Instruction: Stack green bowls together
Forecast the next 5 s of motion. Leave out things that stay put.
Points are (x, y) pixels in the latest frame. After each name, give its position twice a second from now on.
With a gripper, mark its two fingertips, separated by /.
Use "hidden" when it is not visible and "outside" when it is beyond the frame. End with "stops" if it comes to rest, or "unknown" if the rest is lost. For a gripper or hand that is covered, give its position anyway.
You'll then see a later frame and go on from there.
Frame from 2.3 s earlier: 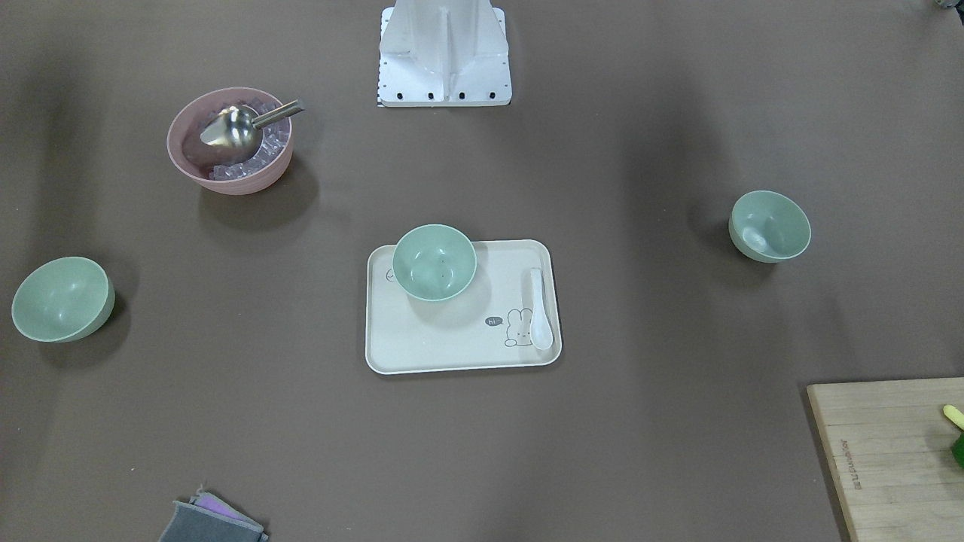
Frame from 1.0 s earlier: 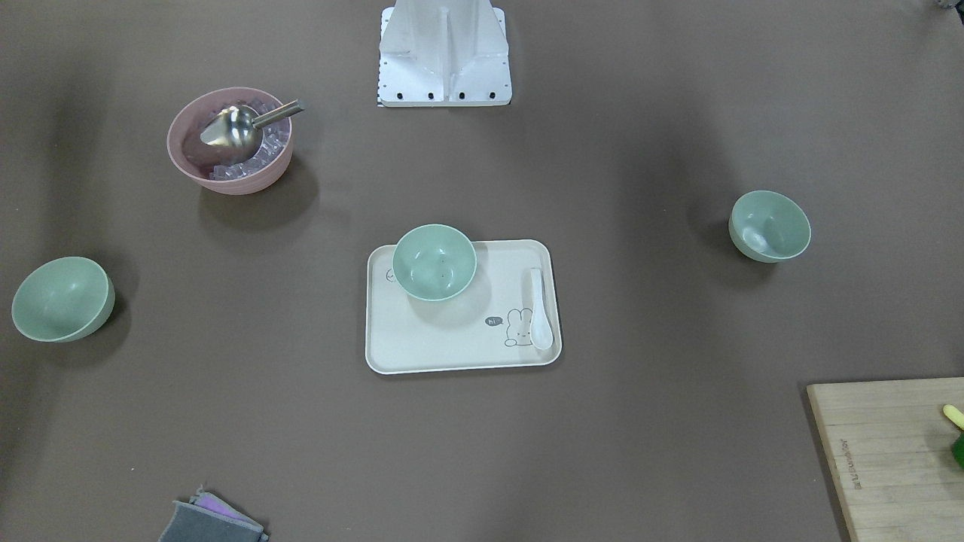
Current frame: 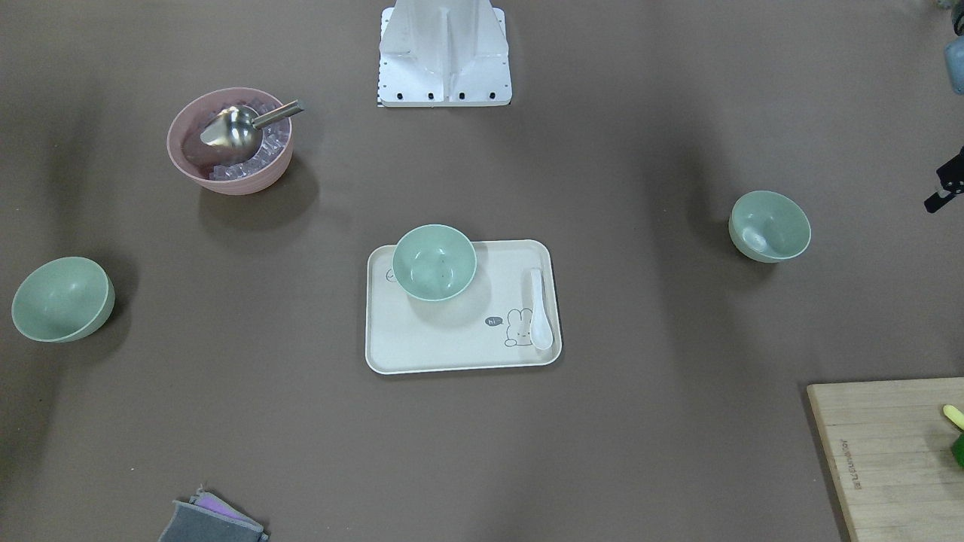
mint green bowl: (770, 226) (770, 226) (770, 226) (770, 226) (769, 226) (769, 226) (761, 228) (747, 231) (704, 233) (597, 231) (505, 232)
robot's left gripper: outside/(931, 209) (896, 245)/(845, 235) (845, 250)/(800, 244) (827, 242)/(803, 237) (820, 236)/(802, 232) (810, 236)/(799, 233) (807, 235)/(803, 234) (800, 236)/(798, 235) (761, 247)/(759, 246) (664, 246)/(662, 245) (549, 231)/(547, 231)
robot's right gripper: outside (6, 244)/outside stops

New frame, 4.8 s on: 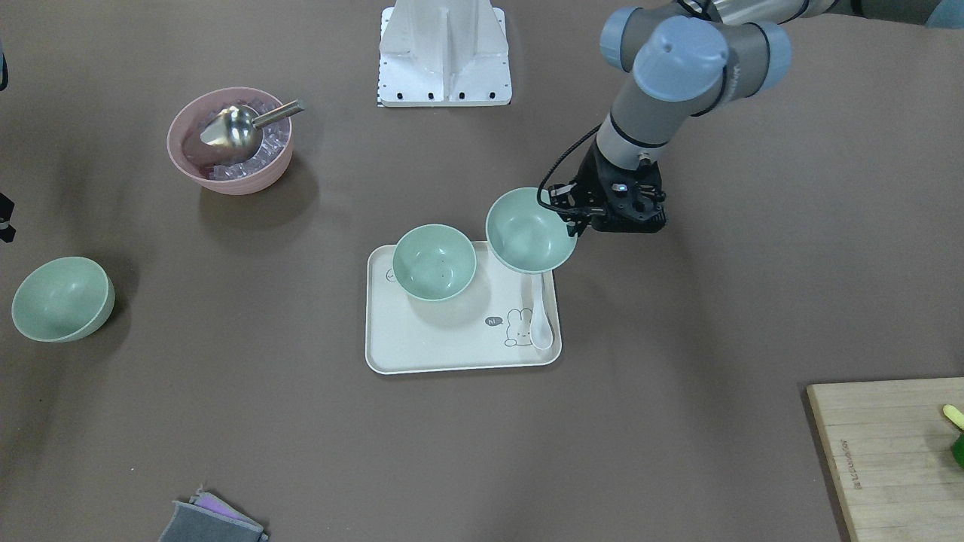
mint green bowl: (532, 230) (462, 236) (441, 242) (433, 247) (433, 251) (432, 254) stops
robot's left gripper: (581, 234)/(579, 233) (509, 235)/(507, 235) (488, 238)/(485, 238) (479, 244)/(477, 244) (478, 246)/(476, 246) (478, 246)/(476, 246) (477, 250)/(475, 250) (476, 255)/(474, 255) (476, 255)/(473, 255) (487, 250)/(448, 250) (556, 226)/(503, 222)

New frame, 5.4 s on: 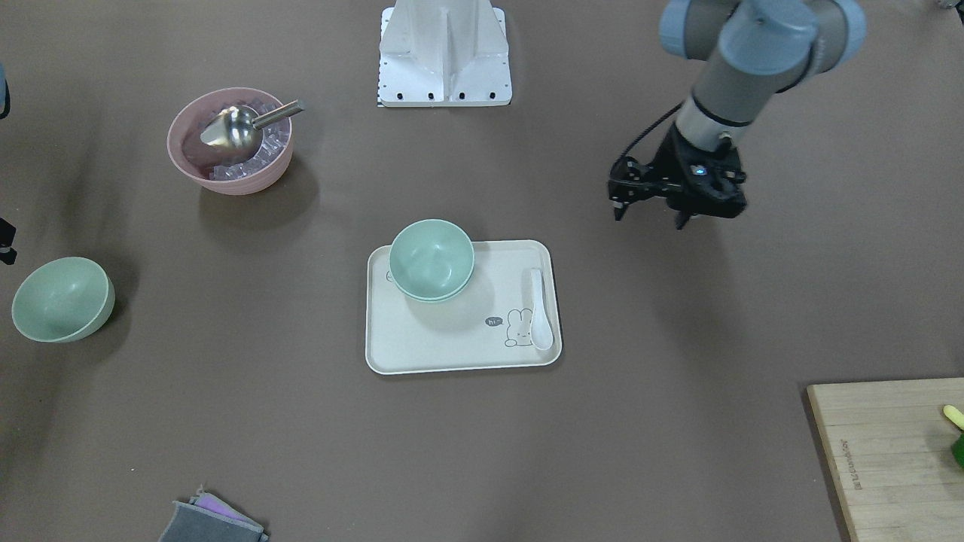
mint green bowl: (63, 300) (63, 300) (63, 300) (63, 300) (63, 300) (73, 297) (89, 294) (115, 286) (220, 254) (336, 233) (404, 230)
robot's left gripper: (681, 225)/(626, 216) (791, 213)/(739, 208) (806, 211)/(754, 206) (804, 212)/(752, 207) (805, 211)/(753, 207) (806, 211)/(754, 207) (806, 211)/(754, 207) (816, 213)/(763, 207) (914, 214)/(857, 202) outside outside
robot's right gripper: (12, 263)/outside (21, 302)/outside (43, 313)/outside (36, 302)/outside (29, 303)/(13, 303) (28, 304)/(18, 304) (28, 303)/(25, 303) (68, 293)/(65, 293) (194, 254)/(191, 254) (308, 230)/(305, 230) (368, 225)/(365, 225)

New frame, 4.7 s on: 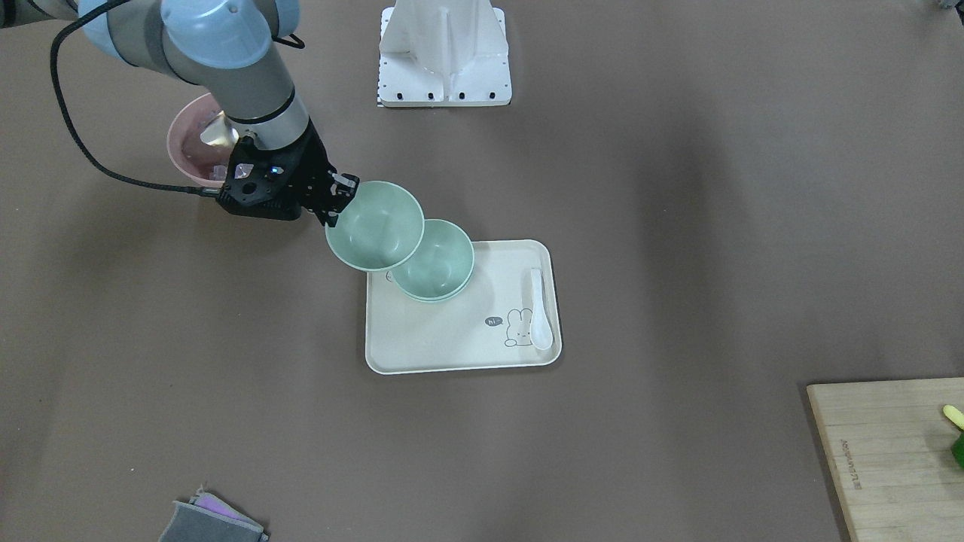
mint green bowl: (375, 226) (419, 233) (430, 247) (434, 258) stops
robot's right gripper: (333, 225)/(330, 225) (381, 230)/(378, 229) (393, 243)/(390, 242) (393, 256)/(391, 256) (393, 255)/(390, 255) (397, 253)/(394, 252) (399, 256)/(394, 256) (416, 261)/(366, 260) (352, 263)/(291, 262) (177, 278)/(106, 286) outside

